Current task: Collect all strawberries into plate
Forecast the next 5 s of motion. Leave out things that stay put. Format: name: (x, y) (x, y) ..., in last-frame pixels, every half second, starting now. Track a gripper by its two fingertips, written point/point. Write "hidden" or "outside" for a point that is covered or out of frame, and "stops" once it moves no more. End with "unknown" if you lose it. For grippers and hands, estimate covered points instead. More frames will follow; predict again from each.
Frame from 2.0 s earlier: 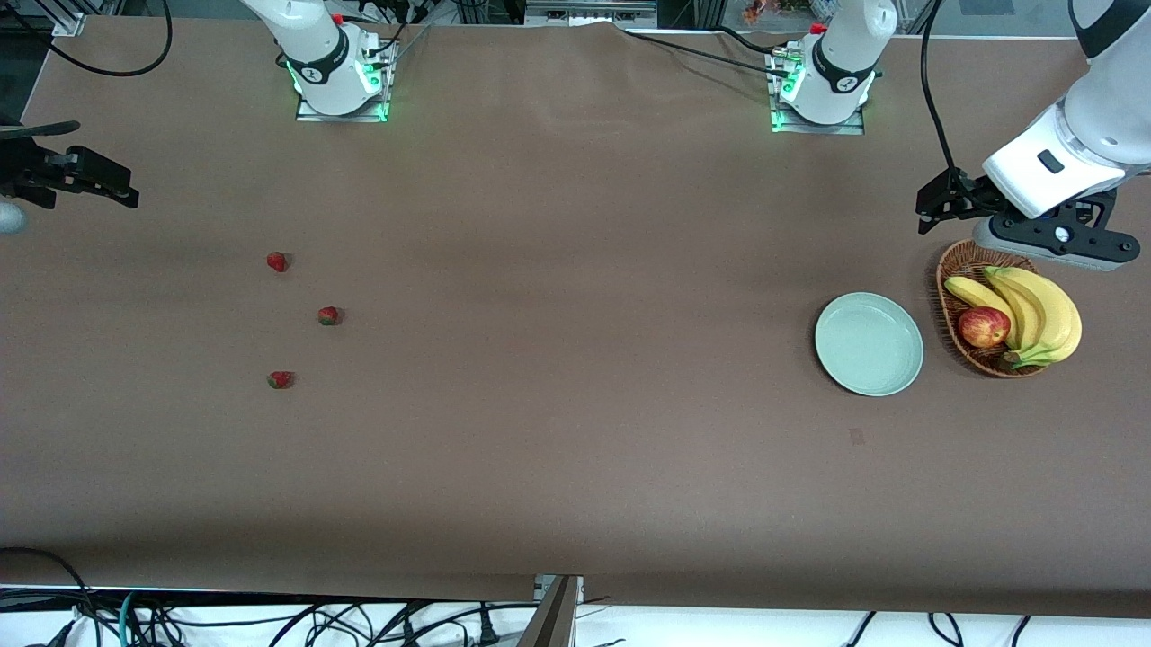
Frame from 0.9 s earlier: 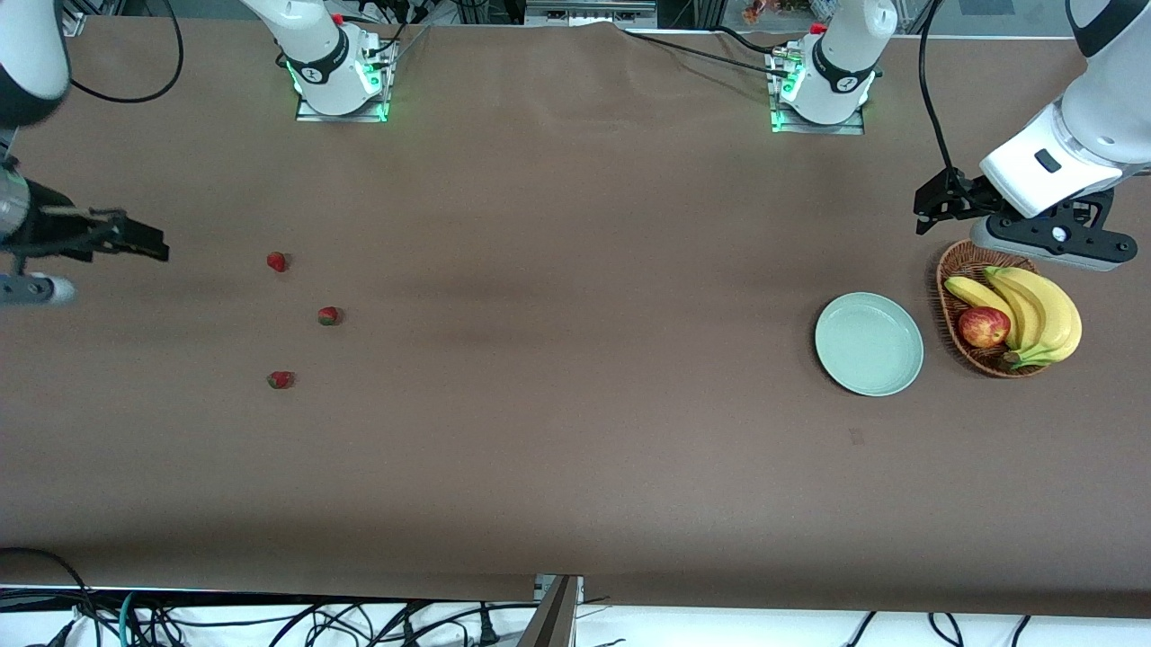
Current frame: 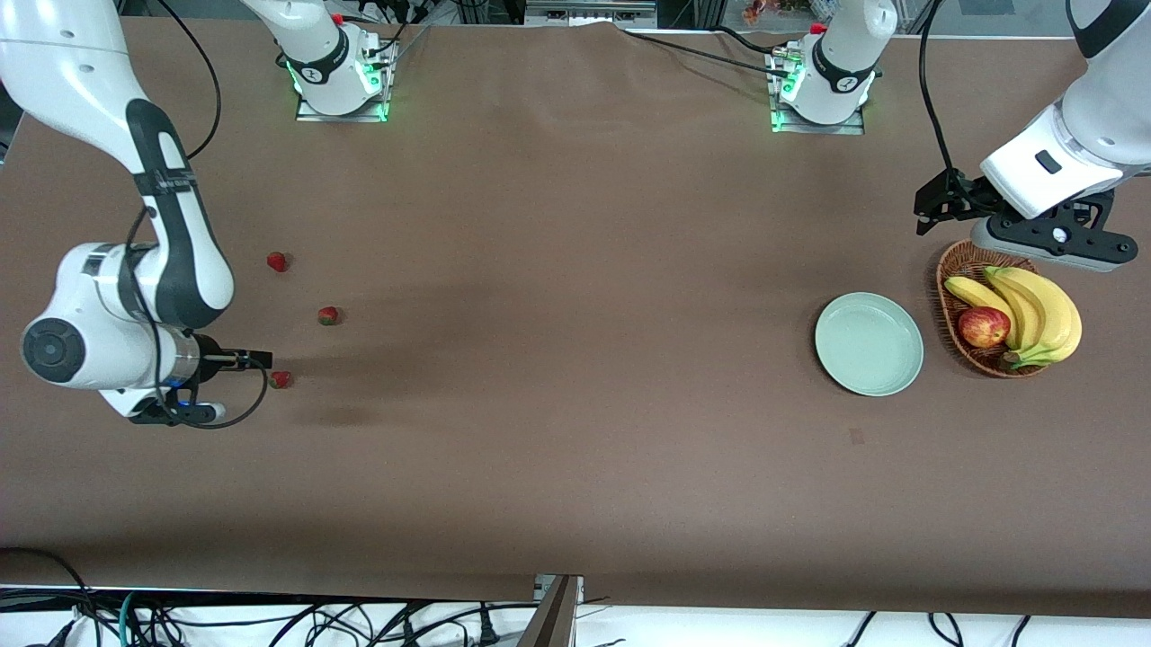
red strawberry: (280, 379) (280, 379) (280, 379) (280, 379) hidden hidden hidden (656, 338) stops
robot's left gripper: (921, 229)/(996, 244) (920, 228)/(994, 244) (920, 228)/(995, 244) (920, 228)/(995, 244) (920, 229)/(995, 244) (920, 229)/(995, 244) (920, 229)/(995, 244) (920, 229)/(995, 244) (915, 230)/(989, 246) (812, 269)/(871, 280) (685, 319)/(733, 302)
robot's right gripper: (216, 362)/(266, 362) (239, 373)/(286, 372) (249, 376)/(292, 376) (269, 381)/(285, 380) (368, 380)/(385, 379) (534, 337)/(550, 340) (632, 315)/(647, 318) (626, 320)/(661, 327) (517, 363)/(565, 371) (442, 383)/(492, 388) (332, 385)/(382, 386)

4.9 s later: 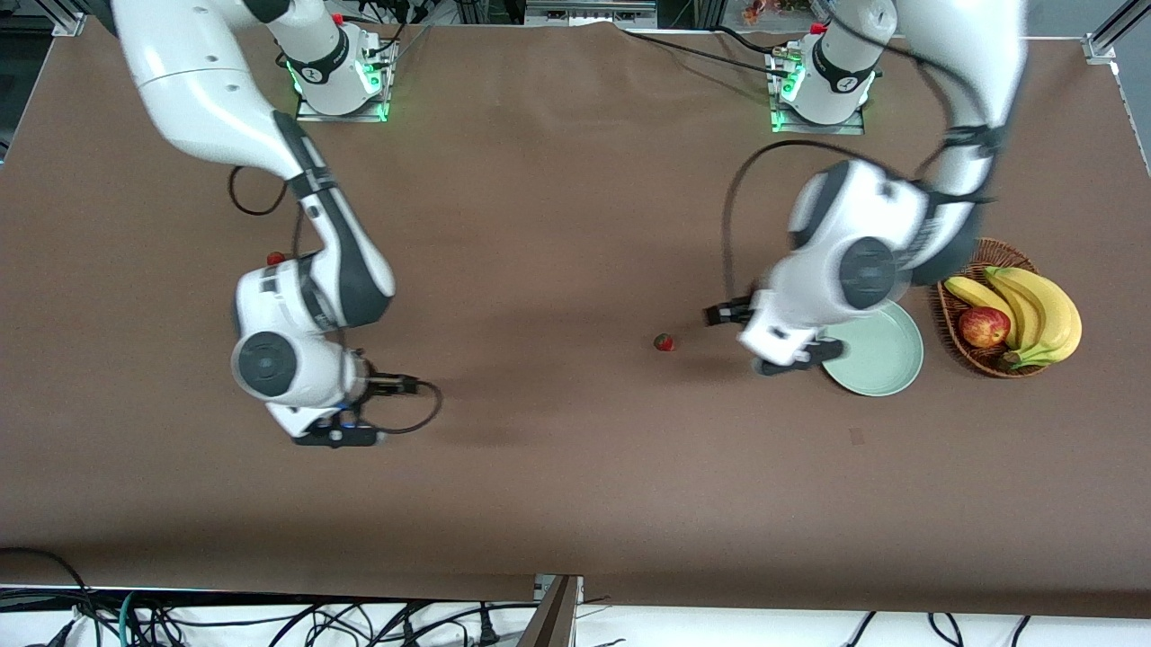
red strawberry: hidden (329, 316) hidden hidden hidden hidden hidden hidden hidden (687, 361) hidden
robot's left gripper: (712, 317)/(763, 304) (648, 352)/(689, 330) (639, 349)/(668, 335) (648, 346)/(673, 335) (659, 344)/(673, 338) (736, 333)/(752, 329) (809, 332)/(826, 330) (848, 335)/(864, 334) (836, 336)/(873, 336) (794, 326)/(844, 327) (713, 328)/(762, 322)
robot's right gripper: (352, 388)/(402, 389) (276, 339)/(323, 340) (294, 315)/(339, 315) (309, 311)/(337, 311) (320, 321)/(335, 321) (377, 335)/(393, 337) (480, 339)/(495, 342) (575, 336)/(589, 342) (647, 319)/(662, 324) (595, 344)/(635, 358) (429, 362)/(479, 372)

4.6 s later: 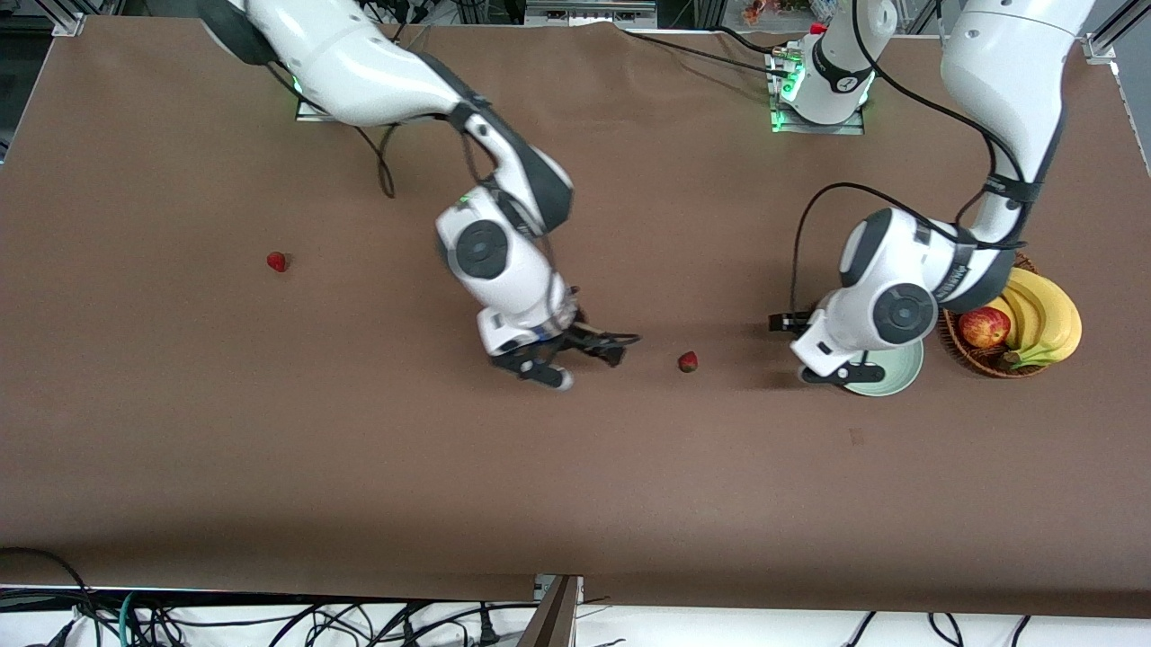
red strawberry: (687, 361) hidden hidden hidden hidden hidden hidden hidden hidden hidden (854, 356)
red strawberry: (277, 262) (277, 262) (277, 262) (277, 262) hidden hidden hidden (356, 331) (515, 353) (583, 371) (637, 387)
robot's left gripper: (784, 324)/(834, 324) (704, 333)/(752, 327) (675, 347)/(722, 346) (687, 361)/(732, 365) (690, 364)/(716, 366) (706, 366)/(723, 367) (794, 357)/(812, 360) (849, 353)/(866, 359) (849, 349)/(877, 359) (809, 341)/(856, 359) (739, 327)/(786, 341)
robot's right gripper: (574, 347)/(617, 361) (412, 362)/(462, 371) (254, 337)/(301, 339) (249, 281)/(292, 283) (257, 257)/(299, 260) (257, 253)/(297, 255) (272, 254)/(286, 255) (334, 313)/(349, 314) (511, 340)/(525, 347) (630, 341)/(642, 347) (599, 357)/(635, 376)

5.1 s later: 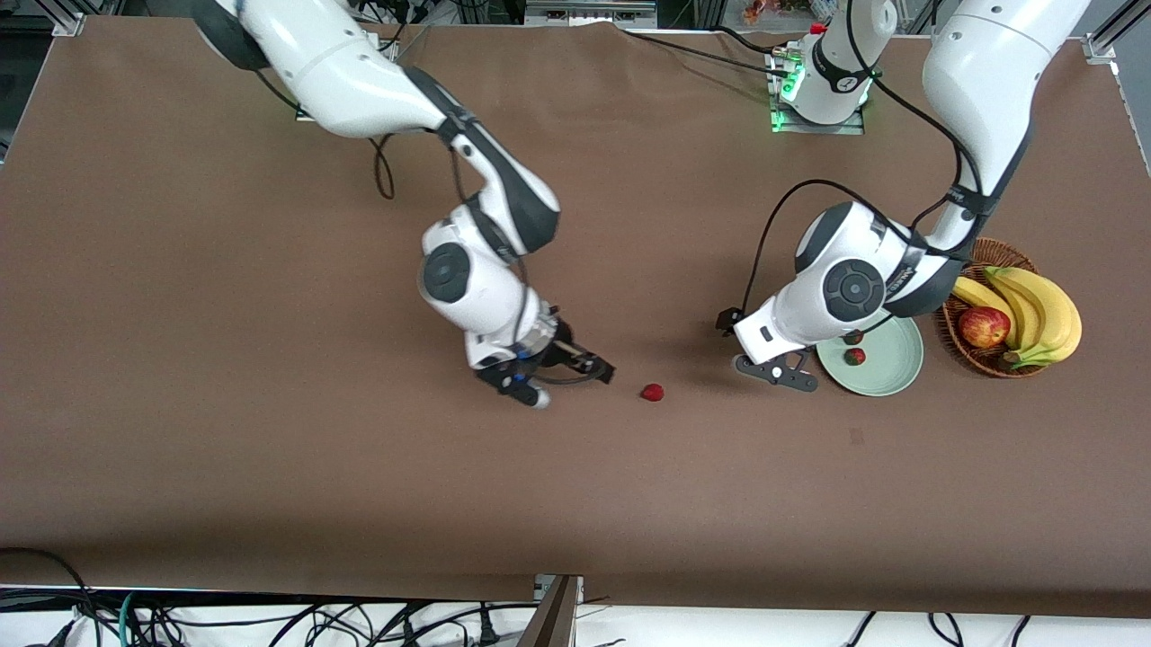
red strawberry: (653, 392) (653, 392) (653, 392) hidden hidden hidden hidden hidden hidden hidden (905, 349)
robot's left gripper: (727, 332)/(775, 346) (671, 367)/(717, 386) (630, 377)/(674, 396) (629, 388)/(659, 402) (637, 393)/(652, 400) (686, 391)/(703, 397) (796, 369)/(813, 378) (877, 352)/(895, 363) (845, 343)/(888, 373) (818, 308)/(877, 328) (888, 277)/(960, 290)
robot's right gripper: (566, 360)/(606, 379) (374, 351)/(422, 357) (204, 313)/(260, 311) (108, 241)/(177, 242) (66, 213)/(139, 216) (80, 199)/(158, 200) (76, 200)/(153, 202) (75, 201)/(152, 203) (72, 201)/(149, 203) (70, 200)/(147, 203) (64, 205)/(142, 207)

